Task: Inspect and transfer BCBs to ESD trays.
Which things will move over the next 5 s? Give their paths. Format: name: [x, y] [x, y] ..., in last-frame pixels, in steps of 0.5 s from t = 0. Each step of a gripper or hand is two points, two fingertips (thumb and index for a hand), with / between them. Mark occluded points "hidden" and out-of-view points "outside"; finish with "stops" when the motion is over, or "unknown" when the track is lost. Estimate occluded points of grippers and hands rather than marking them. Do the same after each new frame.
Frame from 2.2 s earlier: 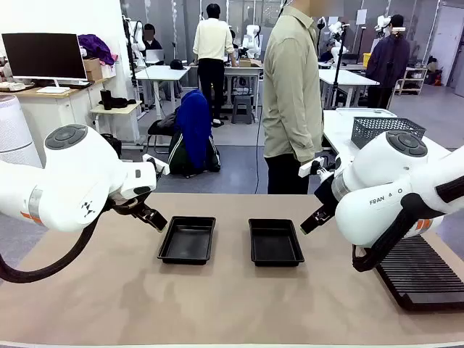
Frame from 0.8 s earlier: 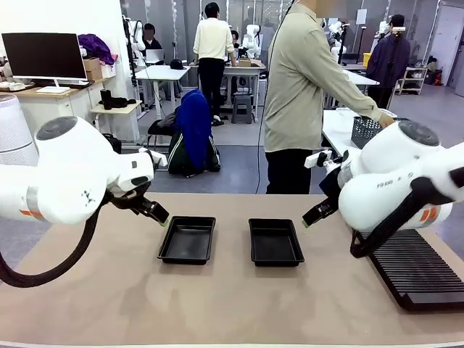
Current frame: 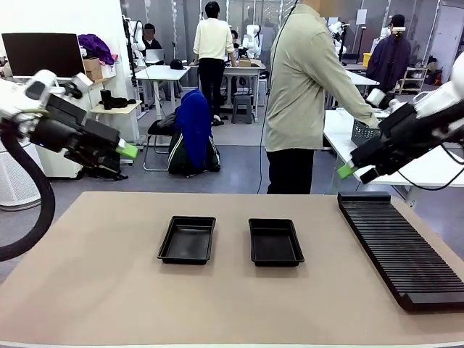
green circuit board: hidden hidden [363, 108] [358, 98] [360, 98] [361, 95] [365, 92] [365, 91] [364, 94] [366, 95] [367, 95]
hand on the left: [381, 136]/[387, 139] [388, 132]/[394, 133] [395, 112]/[400, 109] [377, 96]/[379, 100] [369, 94]/[370, 98] [361, 97]/[362, 101] [348, 105]/[347, 110] [346, 106]/[345, 110] [354, 97]/[353, 101] [364, 94]/[363, 98] [368, 94]/[367, 98]
robot's left gripper: [135, 156]/[120, 168] [100, 129]/[103, 157] [69, 122]/[84, 157] [47, 114]/[68, 153] [39, 114]/[62, 153] [40, 115]/[62, 154] [48, 118]/[67, 156] [54, 124]/[67, 164] [57, 128]/[67, 167] stops
robot's right gripper: [362, 181]/[342, 175] [393, 173]/[380, 148] [415, 167]/[415, 131] [434, 167]/[446, 128] [453, 168]/outside [455, 172]/outside [447, 174]/[463, 137] [437, 179]/[450, 143] [436, 181]/[446, 144] [435, 182]/[444, 144] [434, 179]/[441, 140]

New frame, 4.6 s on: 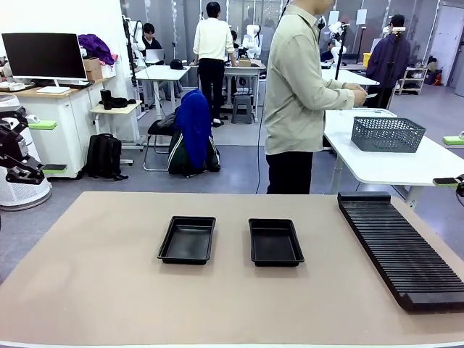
green circuit board: [366, 96] [368, 95] [369, 95] [371, 96] [373, 97] [381, 92] [382, 89] [379, 91] [378, 92] [373, 91] [358, 92]
hand on the left: [365, 94]/[365, 98] [368, 94]/[367, 98] [371, 94]/[370, 98] [374, 95]/[375, 100] [377, 97]/[380, 100] [380, 89]/[384, 99] [381, 88]/[381, 98] [380, 93]/[376, 99] [380, 94]/[376, 99] [376, 91]/[373, 96] [363, 88]/[362, 95]
hand on the right: [359, 92]/[365, 91] [360, 92]/[366, 92] [361, 92]/[367, 92] [363, 92]/[368, 94] outside [334, 109]/[336, 112] [331, 111]/[333, 115] [328, 113]/[329, 118] [327, 113]/[328, 118] [333, 102]/[336, 106] [346, 88]/[350, 90]
robot's right gripper: [435, 182]/[444, 143] [434, 179]/[440, 140] [434, 179]/[440, 140] [434, 179]/[440, 140] [434, 180]/[441, 140] [436, 177]/[447, 137] [436, 176]/[450, 136] stops

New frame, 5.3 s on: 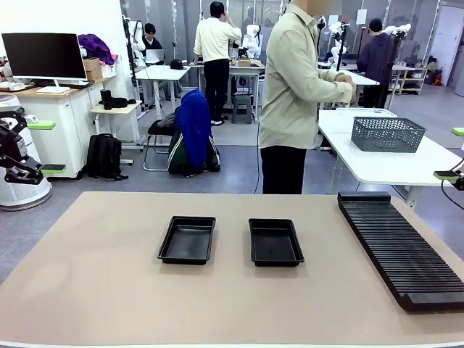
green circuit board: [347, 96] [341, 109] [357, 121] [378, 158] [393, 212] [395, 229] stops
hand on the left: [352, 91]/[351, 99] [317, 122]/[315, 133] [271, 155]/[268, 164] [250, 168]/[247, 176] [243, 172]/[240, 179] [241, 173]/[239, 180] [239, 178]/[236, 184] [250, 180]/[247, 187] [264, 181]/[261, 188] [279, 182]/[276, 189] [322, 155]/[322, 159]
hand on the right: [351, 90]/[355, 93] [343, 103]/[349, 107] [358, 114]/[365, 118] [379, 149]/[385, 153] [394, 201]/[400, 205] [400, 220]/[408, 227] [391, 179]/[403, 185] [368, 163]/[378, 169] [343, 156]/[349, 162] [318, 150]/[320, 155] outside
robot's right gripper: [437, 174]/[453, 134] [437, 174]/[453, 134] [437, 174]/[453, 134] [437, 174]/[453, 134] [437, 174]/[453, 134] [437, 174]/[453, 134] [437, 174]/[453, 134] [437, 174]/[453, 134] [437, 175]/[453, 135] [456, 176]/[459, 141] [455, 154]/[450, 133]

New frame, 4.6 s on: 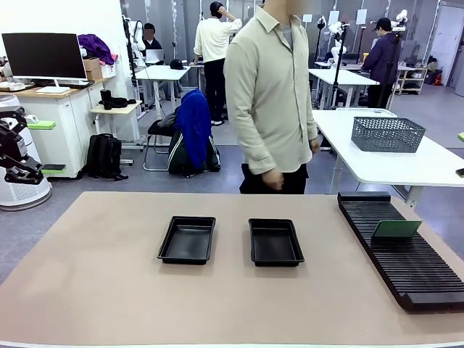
green circuit board: hidden hidden hidden hidden hidden hidden [380, 104] [373, 101] [367, 99] [370, 97] [372, 96]
hand on the left: [282, 183]/[278, 189] [332, 148]/[333, 151] [383, 113]/[388, 113] [387, 131]/[394, 134] [383, 133]/[390, 136] [387, 118]/[393, 120] [391, 104]/[395, 104] [384, 96]/[387, 98] [376, 94]/[378, 99] [378, 91]/[381, 87] [375, 92]/[377, 89]
hand on the right: [312, 149]/[314, 154] outside outside outside outside outside outside outside outside [366, 91]/[376, 88] [367, 91]/[378, 88]
robot's right gripper: [458, 173]/[459, 140] [454, 151]/[448, 133] [449, 141]/[441, 140] [434, 139]/[436, 151] [428, 145]/[445, 163] [425, 149]/[446, 168] [426, 149]/[446, 168] [425, 150]/[446, 169] [416, 165]/[435, 184] [408, 180]/[426, 200] [399, 194]/[416, 215]

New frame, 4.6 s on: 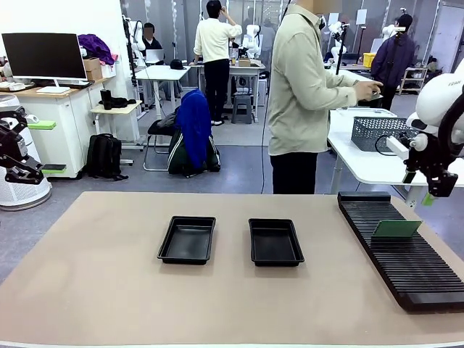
green circuit board: [371, 96] [372, 96] [372, 96] [373, 96] [374, 95] [377, 96] [378, 97] [379, 98] [379, 99] [380, 100] [383, 96]
hand on the left: [378, 90]/[382, 84] [374, 92]/[376, 90] [370, 94]/[370, 96] [366, 96]/[365, 102] [374, 94]/[373, 99] [380, 95]/[379, 100] [382, 96]/[381, 102] [383, 97]/[382, 102] [384, 98]/[384, 103] [385, 99]/[386, 104] [386, 95]/[386, 102]
robot's right gripper: [407, 183]/[424, 203] [397, 196]/[415, 217] [394, 205]/[410, 227] [392, 208]/[407, 231] [392, 211]/[405, 234] [394, 216]/[406, 236] [395, 219]/[404, 235] [395, 220]/[402, 233] [396, 222]/[401, 232] stops

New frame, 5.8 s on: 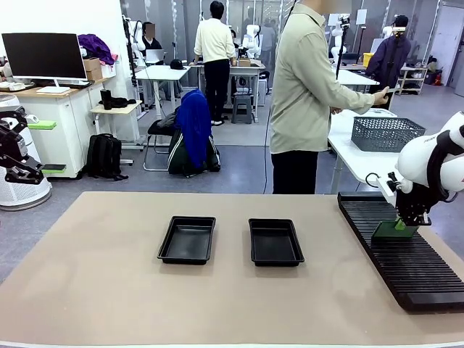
green circuit board: [397, 230] [402, 224] [406, 218] [415, 207] [437, 170] [463, 119] hidden hidden hidden hidden [413, 100]
green circuit board: [389, 91] [388, 93] [387, 95] [382, 94] [367, 89] [369, 101] hidden hidden hidden hidden hidden
hand on the left: [388, 88]/[387, 99] [387, 92]/[385, 101] [386, 96]/[382, 102] [381, 97]/[378, 102] [362, 89]/[366, 97] [344, 96]/[345, 103] [335, 126]/[335, 133] [326, 144]/[324, 151] [321, 147]/[318, 153] [331, 135]/[330, 141] [355, 113]/[355, 118]
hand on the right: [334, 112]/[341, 110] [348, 107]/[355, 105] [362, 102]/[370, 100] [370, 96]/[378, 93] [359, 89]/[365, 84] [365, 101]/[374, 99] [362, 116]/[370, 117] [351, 112]/[358, 111] [336, 102]/[341, 98] outside outside
robot's right gripper: [397, 226]/[398, 227] [398, 226]/[398, 227] [401, 223]/[401, 224] [415, 203]/[416, 203] [437, 167]/[437, 167] outside outside outside outside outside [430, 91]/[430, 92]

